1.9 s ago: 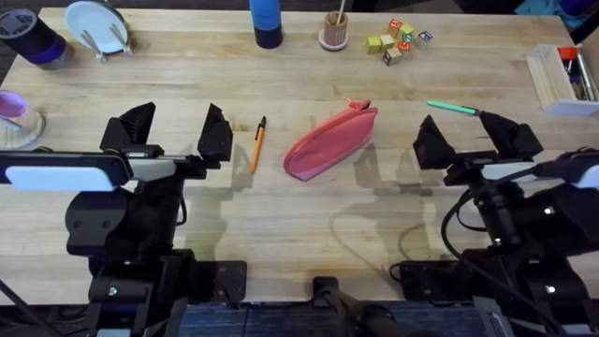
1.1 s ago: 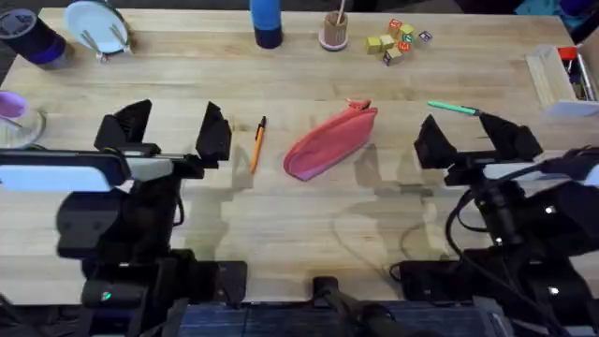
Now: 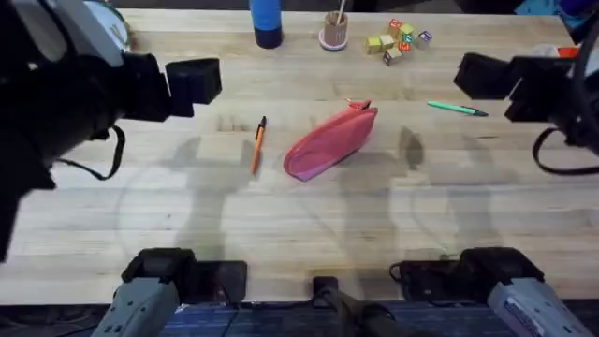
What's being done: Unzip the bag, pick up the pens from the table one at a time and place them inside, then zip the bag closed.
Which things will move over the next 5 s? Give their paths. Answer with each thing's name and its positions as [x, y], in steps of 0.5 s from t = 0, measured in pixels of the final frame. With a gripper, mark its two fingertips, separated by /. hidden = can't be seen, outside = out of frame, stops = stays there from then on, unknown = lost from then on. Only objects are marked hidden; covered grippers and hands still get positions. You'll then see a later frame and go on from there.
robot's left gripper: [137, 60]/[202, 64] [168, 59]/[227, 75] [222, 92]/[260, 135] [239, 84]/[271, 137] [249, 96]/[276, 141] [267, 111]/[286, 150] [278, 116]/[294, 154] [293, 127]/[306, 163] [299, 139]/[306, 159] [302, 149]/[302, 149] [302, 149]/[302, 149]
robot's right gripper: [472, 57]/[534, 60] [475, 46]/[538, 48] [475, 46]/[538, 48] [474, 46]/[538, 48] [474, 46]/[538, 48] [474, 47]/[539, 47] [473, 49]/[539, 45] [473, 49]/[540, 45] [473, 49]/[540, 45] [461, 52]/[525, 44] [429, 61]/[479, 52]

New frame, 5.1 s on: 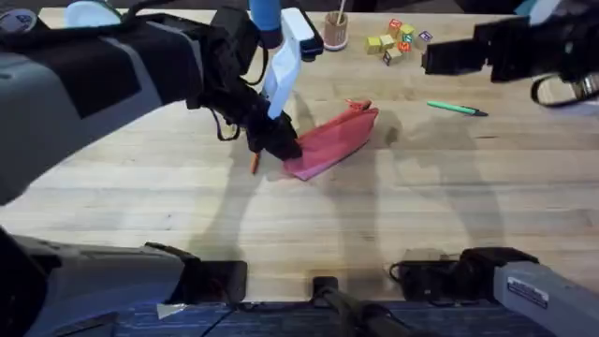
robot's right gripper: [428, 57]/[477, 49] [404, 48]/[450, 34] [378, 61]/[417, 45] [377, 60]/[417, 46] [376, 56]/[417, 48] [351, 80]/[387, 70] [336, 101]/[366, 90] [337, 103]/[365, 93] [337, 106]/[363, 96] [343, 105]/[358, 99] [351, 103]/[351, 103]

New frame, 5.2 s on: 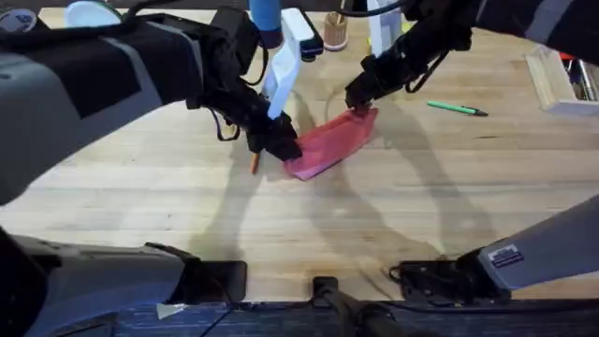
robot's left gripper: [302, 149]/[302, 149] [302, 149]/[302, 149] [302, 149]/[302, 149] [302, 149]/[302, 149] [302, 149]/[302, 149] [302, 149]/[302, 150] [301, 145]/[304, 154] [297, 132]/[310, 165] [295, 109]/[309, 146] [255, 89]/[278, 128] [251, 88]/[275, 127]
robot's right gripper: [351, 103]/[351, 103] [344, 103]/[344, 103] [316, 120]/[316, 120] [301, 126]/[301, 126] [295, 129]/[303, 125] [304, 113]/[335, 100] [338, 69]/[376, 51] [350, 65]/[390, 42] [344, 91]/[371, 55] [347, 102]/[348, 52] [351, 112]/[339, 64]

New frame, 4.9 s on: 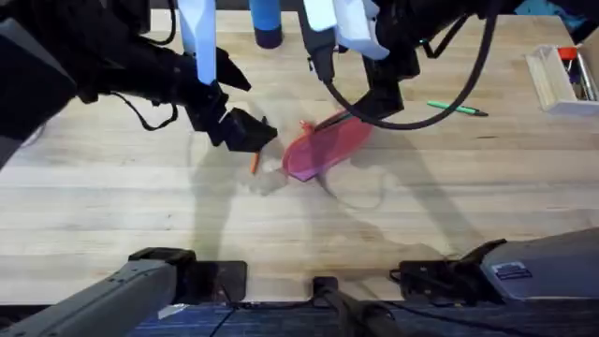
robot's right gripper: [350, 105]/[339, 53] [335, 93]/[335, 93] [353, 52]/[353, 52] [364, 50]/[364, 50] [351, 84]/[351, 84] [346, 91]/[346, 91] [338, 101]/[338, 101] [338, 110]/[338, 110] [332, 123]/[332, 123] [330, 134]/[328, 131] [340, 149]/[319, 119]

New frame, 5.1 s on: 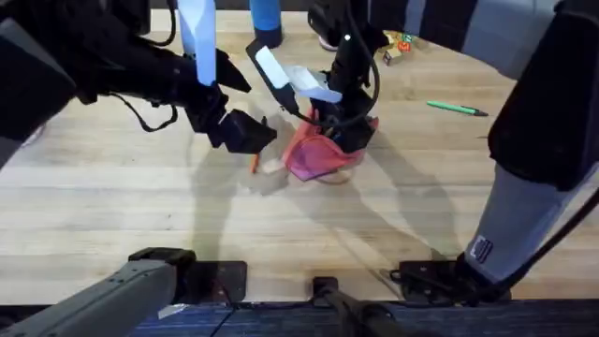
green pen: [458, 109] [458, 109] [458, 109] [458, 109] [458, 109] [458, 109] [458, 109] [458, 100] [459, 92] [433, 75] [400, 80]
robot's right gripper: [340, 148]/[320, 119] [367, 118]/[350, 80] [417, 98]/[412, 58] [468, 97]/[474, 59] [469, 102]/[477, 67] [452, 118]/[457, 90] [450, 114]/[452, 100] [451, 109]/[451, 109] [450, 96]/[450, 96] [426, 62]/[426, 62] [390, 79]/[390, 79]

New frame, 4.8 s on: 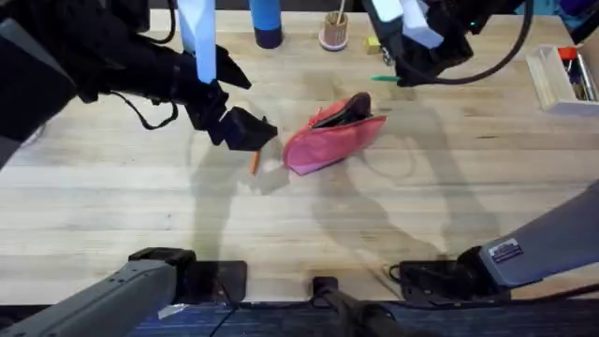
green pen: [405, 80] [391, 81] [382, 90] [373, 106] [365, 112] [357, 119] [352, 123] [350, 124] stops
robot's left gripper: [252, 86]/[275, 125] [254, 86]/[278, 126] [255, 86]/[278, 125] [255, 86]/[278, 126] [255, 87]/[278, 126] [255, 88]/[278, 127] [255, 88]/[278, 127] [255, 94]/[278, 132] [227, 89]/[265, 110] [210, 96]/[255, 95] [213, 103]/[258, 100]
robot's right gripper: [397, 79]/[397, 79] [383, 82]/[383, 82] [375, 92]/[375, 92] [368, 107]/[368, 107] [347, 118]/[346, 118] [335, 127]/[335, 127] [351, 141]/[320, 115] [352, 136]/[320, 107] [368, 105]/[346, 61] [393, 96]/[385, 49] [394, 97]/[386, 51]

